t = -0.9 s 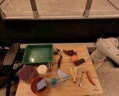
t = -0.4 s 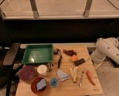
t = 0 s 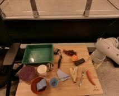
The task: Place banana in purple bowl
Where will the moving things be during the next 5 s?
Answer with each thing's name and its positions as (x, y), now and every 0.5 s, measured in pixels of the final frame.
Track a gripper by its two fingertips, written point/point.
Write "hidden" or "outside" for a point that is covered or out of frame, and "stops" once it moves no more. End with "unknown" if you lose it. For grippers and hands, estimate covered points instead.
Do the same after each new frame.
yellow banana: (74, 74) (74, 74) (74, 74) (74, 74) (74, 74) (74, 74) (74, 74) (74, 74) (74, 74) (76, 70) (75, 64)
robot's right gripper: (95, 70)/(87, 61) (95, 70)/(87, 61) (95, 70)/(87, 61) (90, 71)/(80, 65) (81, 75)/(70, 73) (80, 76)/(69, 74) (79, 76)/(69, 73) (80, 75)/(71, 72) (77, 76)/(72, 74) (76, 72)/(75, 72) (76, 63)/(75, 63)

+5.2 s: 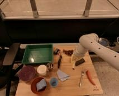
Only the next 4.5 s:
yellow banana: (74, 61) (68, 61) (62, 60) (55, 60) (43, 62) (39, 63) (34, 64) (30, 66) (27, 68) (27, 70)
robot's right gripper: (73, 61)/(73, 61) (74, 61)/(73, 61) (69, 60)/(68, 60) (58, 59)/(57, 59) (44, 61)/(43, 62) (43, 62)/(42, 62) (38, 63)/(37, 63) (31, 65)/(29, 66) (32, 66)/(22, 70) (33, 68)/(19, 73)

